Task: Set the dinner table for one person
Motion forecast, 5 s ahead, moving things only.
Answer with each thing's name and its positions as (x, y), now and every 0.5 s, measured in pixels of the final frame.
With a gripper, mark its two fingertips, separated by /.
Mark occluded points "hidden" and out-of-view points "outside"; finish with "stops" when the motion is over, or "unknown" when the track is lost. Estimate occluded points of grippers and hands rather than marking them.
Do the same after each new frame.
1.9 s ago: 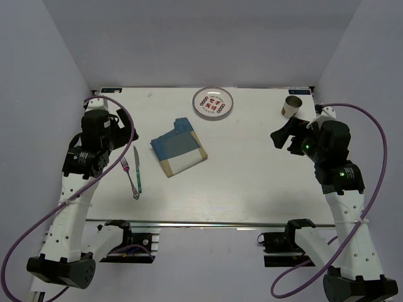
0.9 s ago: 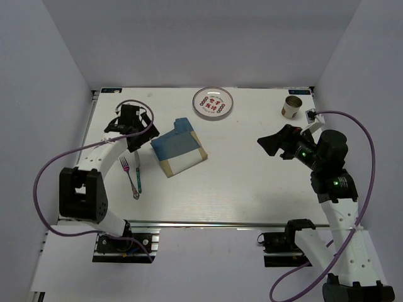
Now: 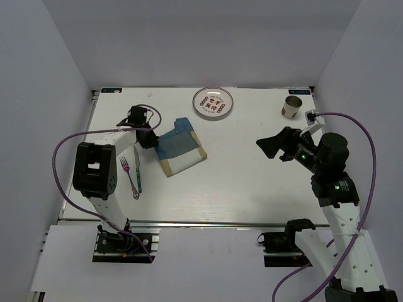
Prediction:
blue and tan cloth placemat: (180, 148) (183, 140) (186, 141) (190, 154) (193, 167) (193, 167) (195, 167) (219, 161) (239, 161) (241, 164) (241, 164)
robot's left gripper: (157, 144)/(157, 144) (168, 123)/(168, 123) (180, 129)/(180, 129) (183, 159)/(188, 163) (180, 174)/(191, 178) (165, 178)/(180, 170) (174, 176)/(184, 171) (193, 168)/(206, 164) (202, 158)/(216, 155) (196, 162)/(212, 158) (189, 155)/(206, 152)
robot's right gripper: (258, 140)/(273, 140) (256, 138)/(271, 139) (248, 129)/(261, 131) (246, 130)/(259, 130) (239, 140)/(253, 141) (219, 161)/(226, 162) (213, 159)/(213, 159) (235, 149)/(235, 149) (261, 152)/(261, 152) (256, 148)/(269, 153) (250, 158)/(257, 161)

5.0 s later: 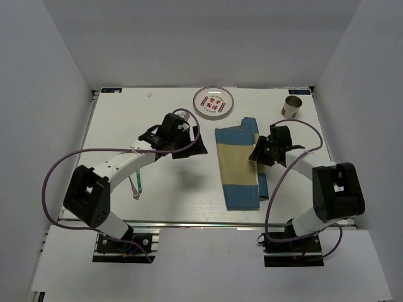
blue and tan cloth placemat: (241, 164) (239, 164) (239, 164) (238, 164) (227, 167) (222, 168) (222, 168) (223, 167) (225, 167) (222, 163) (222, 164)
robot's left gripper: (190, 155)/(206, 152) (187, 159)/(204, 155) (186, 157)/(203, 154) (175, 154)/(194, 149) (162, 155)/(182, 149) (169, 165)/(187, 158) (175, 173)/(191, 166) (184, 169)/(185, 168) (186, 167)/(186, 167) (182, 160)/(182, 160) (170, 152)/(170, 152)
robot's right gripper: (250, 158)/(257, 161) (253, 162)/(253, 162) (250, 153)/(250, 153) (226, 145)/(226, 145) (189, 152)/(192, 153) (201, 139)/(219, 142) (230, 151)/(246, 153) (236, 155)/(241, 156) (242, 156)/(242, 156) (262, 150)/(262, 150) (269, 152)/(287, 161)

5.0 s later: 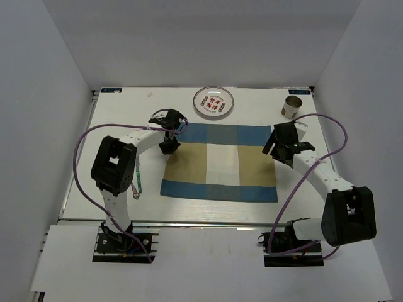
blue and tan cloth placemat: (222, 164) (222, 164) (220, 160) (219, 158) (219, 158) (216, 158) stops
robot's left gripper: (170, 153)/(171, 152) (167, 153)/(184, 144) (177, 157)/(193, 150) (174, 154)/(190, 147) (173, 153)/(190, 146) (174, 150)/(190, 143) (173, 141)/(190, 133) (164, 132)/(183, 125) (152, 141)/(173, 135) (142, 154)/(163, 150) (143, 161)/(164, 157)
robot's right gripper: (269, 152)/(287, 160) (251, 165)/(269, 169) (250, 160)/(267, 164) (249, 158)/(267, 162) (248, 158)/(266, 162) (247, 157)/(264, 163) (246, 158)/(263, 164) (246, 150)/(264, 155) (236, 122)/(254, 126) (230, 104)/(245, 110) (227, 106)/(238, 112)

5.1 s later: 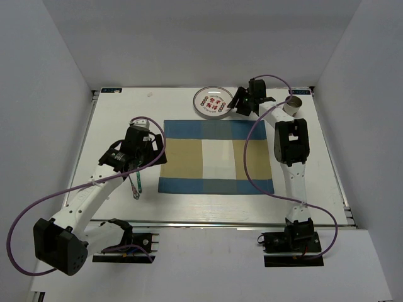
white plate with red characters: (213, 102) (211, 101) (210, 90) (212, 121) (213, 150) (215, 151) stops
white metal cup: (292, 106) (292, 106) (292, 106) (292, 106) (292, 106) (292, 106) (292, 106) (292, 106) (292, 106) (292, 106) (281, 98)
robot's right gripper: (228, 107)/(236, 111) (228, 106)/(228, 106) (229, 95)/(229, 95) (232, 130)/(232, 130) (233, 148)/(233, 148) (235, 149)/(235, 149) (233, 148)/(238, 152) (260, 122)/(274, 132) (294, 98)/(306, 111) (298, 108)/(302, 111) (293, 104)/(293, 104)

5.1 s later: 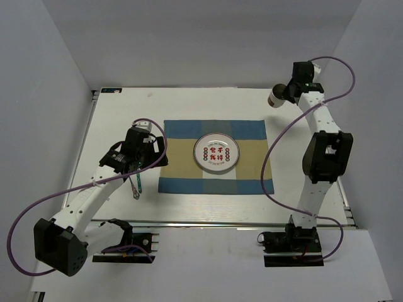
white metal cup: (278, 96) (257, 117) (254, 122) stops
green-handled knife: (137, 169) (137, 169) (137, 169) (137, 169) (137, 169) (137, 169) (138, 168) (143, 165) (175, 133) (233, 146) (248, 155)
robot's left gripper: (146, 162)/(166, 159) (146, 163)/(166, 160) (146, 163)/(166, 160) (145, 163)/(165, 160) (131, 170)/(150, 163) (129, 174)/(146, 168) (137, 176)/(146, 173) (142, 173)/(144, 173) (177, 139)/(178, 139) (231, 152)/(233, 151) (248, 162)/(250, 162)
robot's right gripper: (287, 98)/(288, 98) (266, 117)/(266, 117) (262, 122)/(262, 122) (254, 122)/(269, 127) (257, 102)/(275, 108) (246, 126)/(260, 130) (244, 127)/(257, 130) (245, 126)/(259, 129) (252, 127)/(268, 131) (274, 114)/(294, 121) (277, 119)/(298, 126)

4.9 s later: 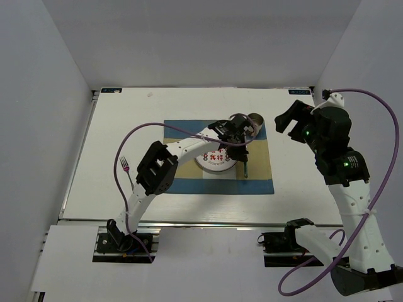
green-handled knife: (245, 153) (253, 159) (255, 161) stops
ornate pink metal fork: (129, 177) (129, 177) (129, 177) (129, 177) (129, 177) (129, 177) (129, 177) (129, 177) (132, 175) (146, 150) (173, 156)
robot's left gripper: (245, 160)/(247, 160) (254, 165)/(256, 165) (256, 168)/(257, 167) (257, 168)/(258, 168) (256, 168)/(263, 166) (244, 161)/(262, 159) (147, 154)/(164, 144) (127, 179)/(141, 168) (131, 179)/(135, 176) (141, 160)/(141, 160) (172, 159)/(172, 159)
robot's right gripper: (277, 118)/(298, 125) (277, 119)/(298, 127) (277, 120)/(298, 127) (277, 121)/(297, 128) (277, 121)/(297, 128) (277, 121)/(298, 128) (270, 125)/(290, 130) (261, 127)/(278, 132) (258, 128)/(275, 132) stops

